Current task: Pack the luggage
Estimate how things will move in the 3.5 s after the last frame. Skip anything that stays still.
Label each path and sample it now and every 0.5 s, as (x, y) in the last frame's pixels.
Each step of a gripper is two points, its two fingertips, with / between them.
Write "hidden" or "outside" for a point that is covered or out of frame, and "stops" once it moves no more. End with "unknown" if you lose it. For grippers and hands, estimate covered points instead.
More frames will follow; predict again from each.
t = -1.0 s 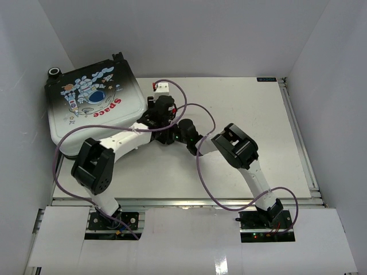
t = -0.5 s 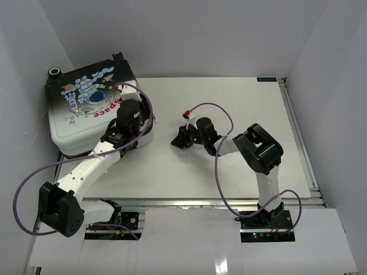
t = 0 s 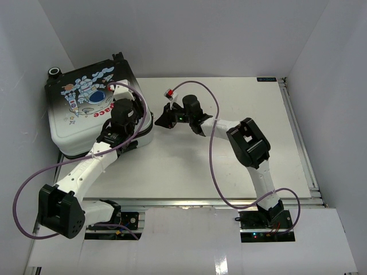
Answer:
black and white space-print suitcase: (96, 108) (96, 108) (96, 108) (96, 108) (82, 115) (79, 117) stops
robot's left gripper: (133, 104)/(142, 102) (133, 104)/(142, 102) (156, 92)/(165, 92) (152, 105)/(158, 105) (127, 117)/(136, 114) (140, 104)/(160, 105) (155, 118)/(172, 122) (154, 115)/(171, 120)
robot's right gripper: (155, 122)/(155, 122) (151, 119)/(151, 119) (173, 134)/(174, 134) (187, 136)/(188, 136) (188, 136)/(189, 136) (194, 130)/(211, 127) (212, 119)/(230, 117) (211, 122)/(229, 119)

